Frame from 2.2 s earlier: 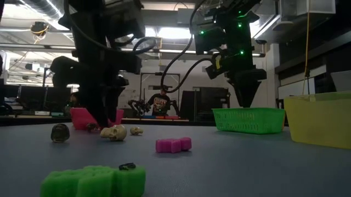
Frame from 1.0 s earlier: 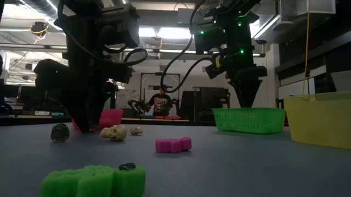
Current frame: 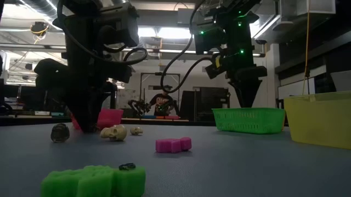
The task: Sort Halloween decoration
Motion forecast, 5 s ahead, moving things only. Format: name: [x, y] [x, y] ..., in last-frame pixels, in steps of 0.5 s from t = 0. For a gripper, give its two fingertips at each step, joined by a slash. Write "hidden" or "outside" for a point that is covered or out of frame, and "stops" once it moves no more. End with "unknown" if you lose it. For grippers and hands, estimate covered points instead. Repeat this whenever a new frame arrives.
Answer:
small dark metallic skull: [93, 129] [100, 126] [120, 95] [123, 90] [169, 67] hidden hidden hidden hidden hidden hidden
robot's left gripper: [94, 130]/[90, 131] [99, 127]/[95, 128] [119, 98]/[117, 99] [123, 91]/[121, 92] [160, 78]/[160, 77] [238, 23]/[241, 17] [283, 27]/[288, 21] [304, 58]/[312, 53] [298, 63]/[311, 56] [292, 67]/[303, 61] [213, 81]/[214, 78]
robot's right gripper: [247, 111]/[243, 108] [247, 111]/[243, 108] [247, 111]/[243, 108] [251, 110]/[247, 107] [260, 83]/[255, 82] [257, 60]/[254, 60] [252, 59]/[249, 59] stops

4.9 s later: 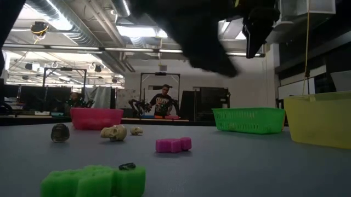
robot's left gripper: [239, 74]/[242, 69] [146, 102]/[140, 102] [140, 128]/[133, 130] [135, 135]/[130, 137] [134, 136]/[132, 137] [146, 129]/[145, 130] [211, 85]/[211, 85] [246, 57]/[248, 57] [246, 95]/[248, 95] [243, 96]/[249, 96] [247, 71]/[253, 70]
robot's right gripper: [250, 58]/[248, 58] [246, 58]/[244, 58] stops

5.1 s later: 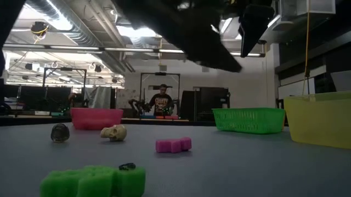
magenta foam shape: [173, 145] [173, 145] [173, 145] [173, 145] [173, 145] [173, 145] [175, 146] [196, 123] [219, 107] [241, 94] hidden
robot's left gripper: [239, 69]/[243, 67] [166, 29]/[157, 19] [91, 16]/outside [77, 14]/outside [79, 13]/outside [82, 14]/outside [83, 13]/outside [83, 13]/outside [84, 12]/outside [85, 11]/outside [90, 4]/outside
robot's right gripper: [243, 57]/[242, 58] [221, 35]/[219, 40] [196, 1]/[189, 18] [167, 80]/[159, 86] [174, 142]/[166, 133] [174, 160]/[167, 148] [172, 158]/[169, 153] [191, 144]/[188, 141] [225, 71]/[223, 69] [243, 80]/[242, 79] [254, 94]/[254, 93]

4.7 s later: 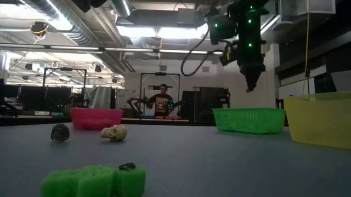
green foam shape: [94, 182] [94, 182] [94, 182] [94, 182] [94, 182] [94, 182] [99, 181] [109, 179] [121, 187] [125, 189] [125, 189]
robot's left gripper: [85, 11]/outside outside outside outside [99, 113]/outside [116, 152]/[47, 167] [105, 180]/outside [96, 184]/[56, 196] [85, 189]/[68, 194] [81, 190]/[70, 193] [111, 167]/[62, 171]
robot's right gripper: [250, 89]/[250, 88] [255, 95]/[255, 94] [254, 96]/[255, 93] [253, 96]/[254, 93] [249, 96]/[250, 93] [245, 96]/[247, 93] stops

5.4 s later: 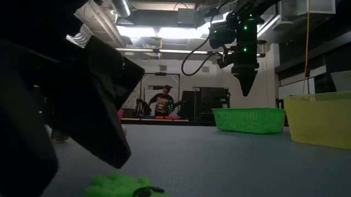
green foam shape: [125, 189] [125, 189] [125, 189] [121, 190] [118, 191] [122, 179] [140, 115] [158, 52] [122, 73] [103, 89] [90, 102]
robot's left gripper: [117, 153]/[46, 158] [121, 134]/[34, 129] [149, 160]/[59, 164] outside outside outside [121, 124]/[106, 124] [159, 52]/[157, 53] [123, 72]/[122, 73] [103, 86]/[103, 87] [92, 97]/[92, 99]
robot's right gripper: [245, 96]/[247, 93] [241, 96]/[243, 93] [238, 96]/[241, 93] [237, 96]/[241, 95] [237, 96]/[240, 95] [237, 96]/[240, 95] [237, 96]/[240, 95] [236, 96]/[239, 95] [222, 93]/[226, 93] [190, 76]/[194, 80] [163, 64]/[168, 69]

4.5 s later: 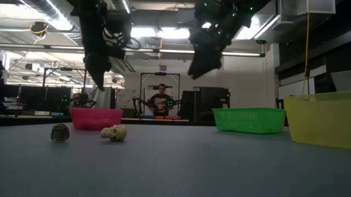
green foam shape: [103, 89] [90, 102] hidden hidden hidden hidden hidden hidden hidden hidden hidden
large beige skull: [114, 133] [114, 133] [114, 133] [113, 133] [111, 133] [111, 133] stops
robot's left gripper: [103, 86]/[103, 87] [92, 97]/[92, 99] [106, 94]/[108, 96] [109, 93]/[111, 95] stops
robot's right gripper: [190, 76]/[194, 80] [163, 64]/[168, 69] [136, 80]/[141, 84] [117, 105]/[119, 103] [113, 138]/[114, 133] [108, 132]/[109, 127] [109, 135]/[111, 129] [109, 132]/[110, 130] [108, 131]/[109, 129] [111, 137]/[113, 133] [108, 133]/[110, 129]

